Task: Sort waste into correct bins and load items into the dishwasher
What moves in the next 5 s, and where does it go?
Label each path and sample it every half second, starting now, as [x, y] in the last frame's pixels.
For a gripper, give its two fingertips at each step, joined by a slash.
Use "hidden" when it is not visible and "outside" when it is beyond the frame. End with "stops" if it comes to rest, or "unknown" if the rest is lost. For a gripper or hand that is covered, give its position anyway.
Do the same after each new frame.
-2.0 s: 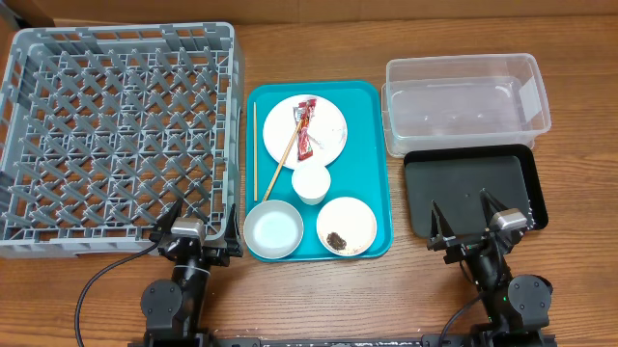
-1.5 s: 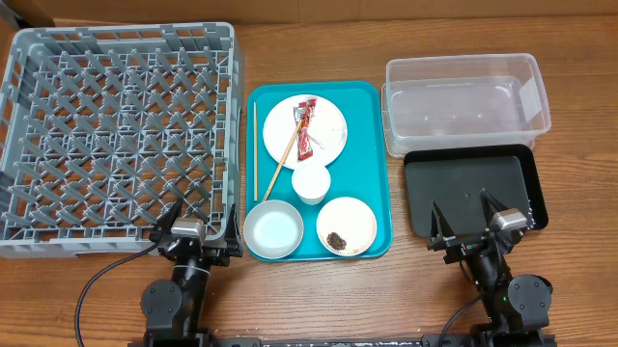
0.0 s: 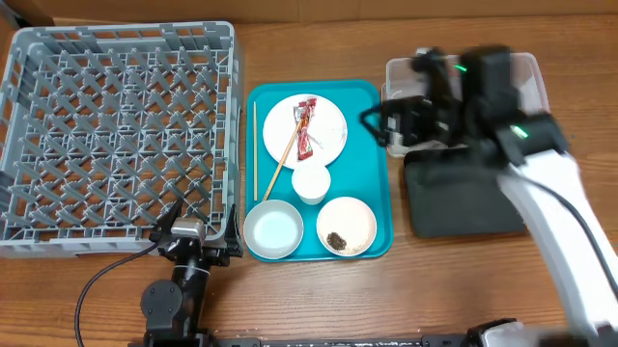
red wrapper: [305, 128] [304, 125] [302, 122] [310, 116] [354, 96] [398, 77] [419, 81] [422, 96] stops
crumpled white napkin: [323, 131] hidden hidden hidden hidden [412, 58] hidden hidden [434, 121] stops
robot's right gripper: [362, 120]/[402, 110] [295, 132]/[333, 120] [299, 143]/[335, 130] [313, 138]/[320, 136] [329, 111]/[329, 111] [431, 68]/[431, 68] [414, 89]/[451, 102] [362, 151]/[399, 155] [321, 229]/[350, 216] [319, 250]/[339, 234] [327, 248]/[332, 242]

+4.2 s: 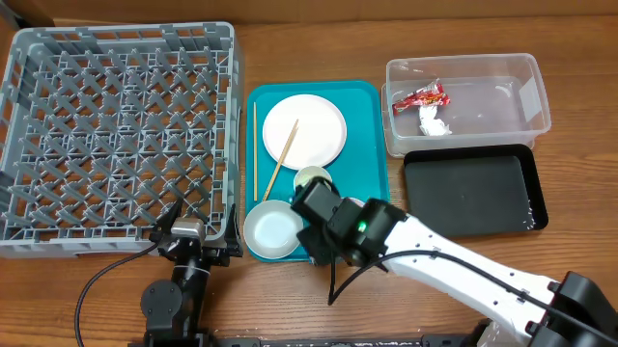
pale pink bowl: [347, 227] [347, 227] [349, 225] [372, 203] [396, 181] [420, 159] [433, 172] [446, 185] [457, 184] [469, 179] [478, 175]
robot's right gripper: [310, 243]/[334, 226] [323, 253]/[339, 237] [332, 245]/[332, 245] [326, 233]/[326, 233] [373, 173]/[373, 173] [402, 159]/[402, 159] [426, 170]/[426, 171] [443, 183]/[443, 183] [452, 183]/[452, 183] [473, 175]/[473, 175] [484, 174]/[484, 174]

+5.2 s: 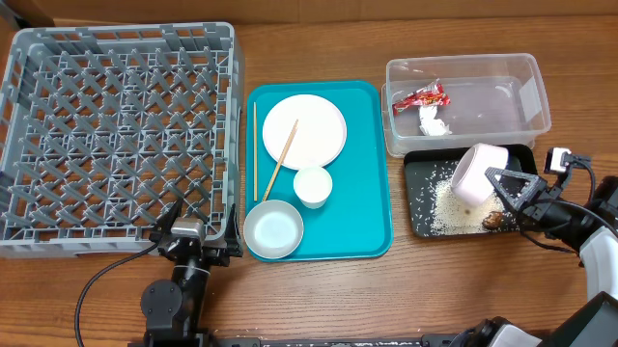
pale pink bowl: [479, 173] [483, 168] [484, 167] [409, 184] [365, 223] [357, 220] [345, 225] stops
robot's right gripper: [486, 171]/[486, 171] [489, 167]/[489, 167] [490, 165]/[490, 165] [411, 182]/[411, 182] [350, 228]/[350, 228] [341, 223]/[341, 223] [324, 228]/[341, 220] [318, 186]/[337, 180] [314, 181]/[333, 180] stops

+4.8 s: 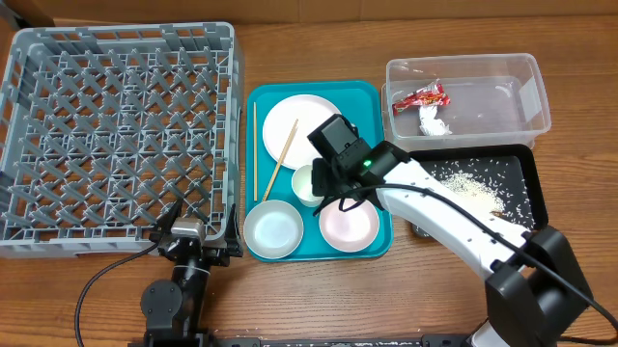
white cup: [311, 185] [311, 185] [311, 185] [311, 185] [311, 185] [317, 173] [331, 143] [342, 137] [339, 154] [304, 172] [291, 174]
robot's left gripper: [181, 201]/[233, 205] [181, 201]/[233, 205] [181, 201]/[233, 205] [181, 201]/[233, 205] [181, 201]/[233, 205] [186, 196]/[237, 203] [213, 191]/[255, 201] [287, 200]/[290, 172] [294, 199]/[289, 175] [293, 187]/[288, 171] [292, 185]/[289, 171]
robot's right gripper: [318, 180]/[337, 180] [319, 181]/[338, 181] [319, 173]/[334, 174] [320, 180]/[333, 180] [326, 181]/[327, 181] [333, 179]/[333, 179] [362, 134]/[362, 134] [379, 126]/[379, 126] [357, 154]/[358, 154] [323, 168]/[323, 168] [309, 171]/[309, 171]

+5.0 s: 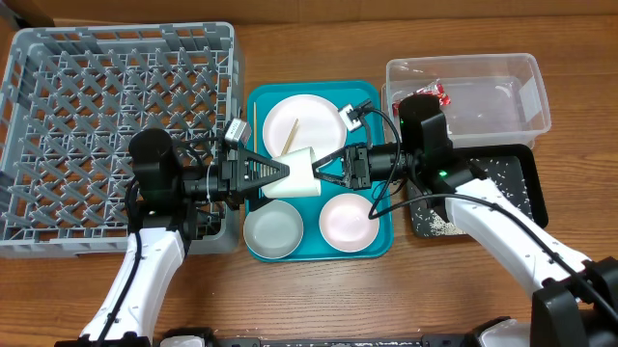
white cup: [291, 174] [291, 169] [206, 124] [136, 67] [147, 67] [164, 114] [180, 200] [199, 191] [206, 185] stops
robot's left gripper: [292, 185]/[289, 171] [290, 173]/[287, 170] [203, 138]/[201, 137] [125, 71]/[119, 60] [102, 58]/[106, 39] [147, 145]/[177, 129] [162, 200]/[191, 188] [179, 184]/[209, 176] [185, 174]/[214, 165] [176, 198]/[224, 182] [162, 205]/[206, 185]
robot's right gripper: [309, 171]/[309, 171] [306, 174]/[313, 168] [328, 154]/[353, 158] [331, 154]/[359, 159] [332, 155]/[359, 160] [332, 158]/[359, 164] stops

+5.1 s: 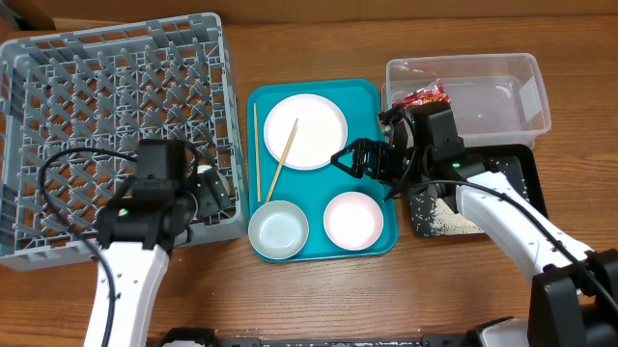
pale pink bowl: [353, 221] [353, 221] [353, 221] [353, 221] [353, 221] [353, 221] [353, 221] [353, 220] [351, 213] [346, 184] [342, 154]
white cup: [209, 186] hidden hidden hidden hidden [200, 198] stops
robot's left gripper: [172, 207]/[215, 187] [187, 220]/[227, 203] [185, 230]/[226, 213] [184, 233]/[226, 216] [226, 201]/[271, 200] [313, 189]/[355, 196] [332, 192]/[361, 200] [326, 191]/[344, 199] [331, 198]/[338, 201] [331, 206]/[331, 206] [309, 146]/[309, 146]
robot's right gripper: [333, 160]/[361, 167] [333, 160]/[362, 165] [334, 160]/[362, 165] [333, 159]/[362, 163] [389, 143]/[420, 153] [435, 154]/[470, 171] [434, 160]/[470, 176] stops

